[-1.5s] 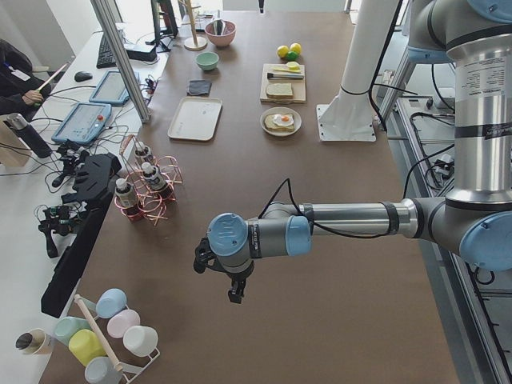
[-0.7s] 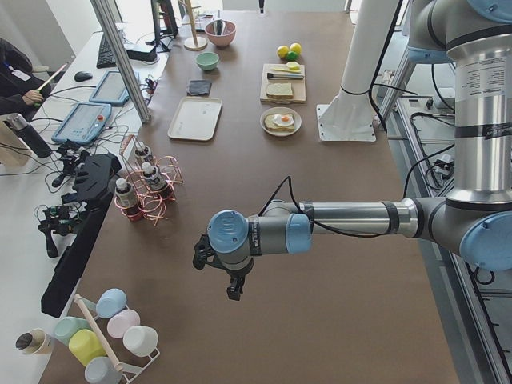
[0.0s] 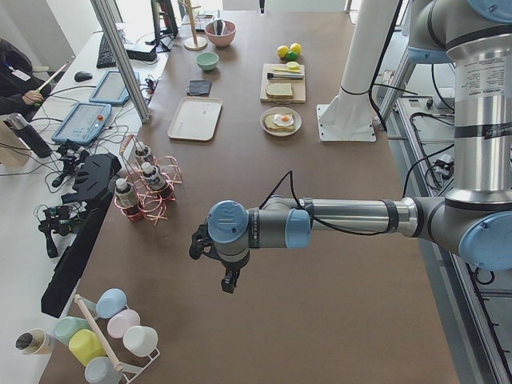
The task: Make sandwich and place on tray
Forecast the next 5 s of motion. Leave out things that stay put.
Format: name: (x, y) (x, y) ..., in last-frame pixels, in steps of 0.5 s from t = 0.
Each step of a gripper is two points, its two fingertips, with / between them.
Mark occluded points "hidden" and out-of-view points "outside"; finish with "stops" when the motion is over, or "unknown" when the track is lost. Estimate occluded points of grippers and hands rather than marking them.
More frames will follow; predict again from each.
robot's left gripper: (233, 285)/(242, 256) (227, 286)/(238, 258) (219, 282)/(232, 255) (201, 252)/(218, 228) (209, 198)/(221, 177) (225, 172)/(233, 151) (239, 156)/(244, 138) (243, 155)/(247, 137) stops
robot's right gripper: (265, 13)/(265, 6) (265, 13)/(266, 6) (264, 13)/(264, 7) (259, 13)/(257, 7) (255, 27)/(252, 21) (251, 47)/(251, 41) (261, 68)/(262, 61) (269, 78)/(270, 73) (274, 82)/(274, 77) (276, 85)/(276, 80) (278, 87)/(278, 83)

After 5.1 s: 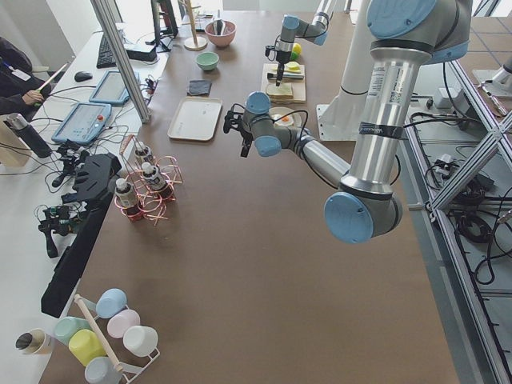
plain bread slice: (279, 90) (279, 90) (279, 91) (280, 94) (280, 97) (281, 101) (283, 108) (285, 114) (283, 115) stops
robot's right gripper: (278, 88)/(278, 83) (279, 88)/(279, 85) (280, 89)/(280, 87) (279, 82)/(279, 82) (275, 81)/(275, 81) (282, 97)/(282, 97) (285, 107)/(285, 107) (284, 109)/(284, 109) (283, 110)/(283, 110) stops

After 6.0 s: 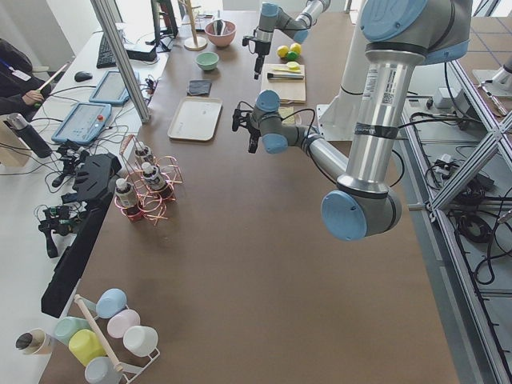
plain bread slice: (281, 117) (281, 117) (281, 117) (281, 117) (281, 117) (281, 117) (281, 117) (281, 117) (279, 115) (267, 113) (242, 110)
round white plate: (281, 122) (281, 122) (281, 122) (281, 122) (281, 122) (281, 122) (281, 122) (281, 121) (280, 120) (268, 118) (243, 114)
bread slice with fried egg: (280, 122) hidden hidden (280, 122) (280, 122) (280, 122) (280, 122) (280, 121) (279, 120) (267, 118) (242, 114)
robot's left gripper: (250, 151)/(252, 133) (265, 146)/(266, 128) (275, 140)/(276, 123) (279, 144)/(281, 127) (284, 143)/(286, 129) (281, 138)/(282, 133) (280, 140)/(281, 136) (280, 140)/(281, 136) (279, 138)/(279, 137) (266, 135)/(266, 134) (238, 132)/(238, 131)
robot's right gripper: (257, 80)/(259, 75) (253, 52)/(254, 46) (258, 25)/(258, 17) (266, 9)/(264, 1) stops

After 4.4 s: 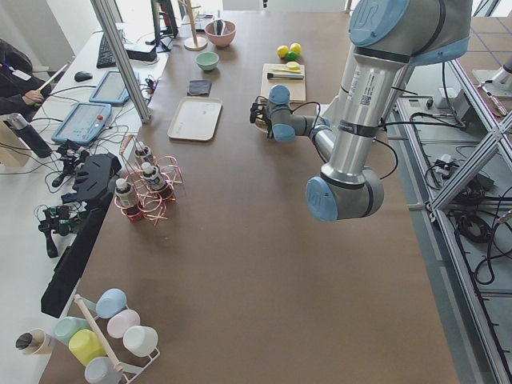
plain bread slice: (271, 114) (246, 110) (220, 107) (201, 105) (192, 107) stops
round white plate: (272, 118) (247, 115) (221, 111) (201, 108) (193, 110) (193, 113) stops
bread slice with fried egg: (271, 118) (246, 115) (220, 111) (201, 109) (192, 111) (192, 114) stops
robot's left gripper: (269, 135)/(269, 135) (242, 132)/(243, 132) (218, 126)/(218, 126) (200, 121)/(200, 120) (192, 123)/(192, 123) (190, 126)/(190, 125) (189, 128)/(191, 119) (193, 142)/(196, 126) (217, 165)/(221, 147) (220, 219)/(229, 198) (215, 265)/(230, 241)

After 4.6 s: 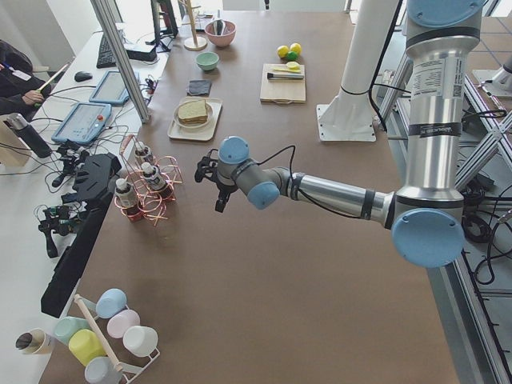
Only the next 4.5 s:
robot's left gripper: (219, 225)/(230, 204) (217, 270)/(232, 245) (232, 299)/(243, 271) (235, 307)/(245, 276) (237, 309)/(246, 279) stops

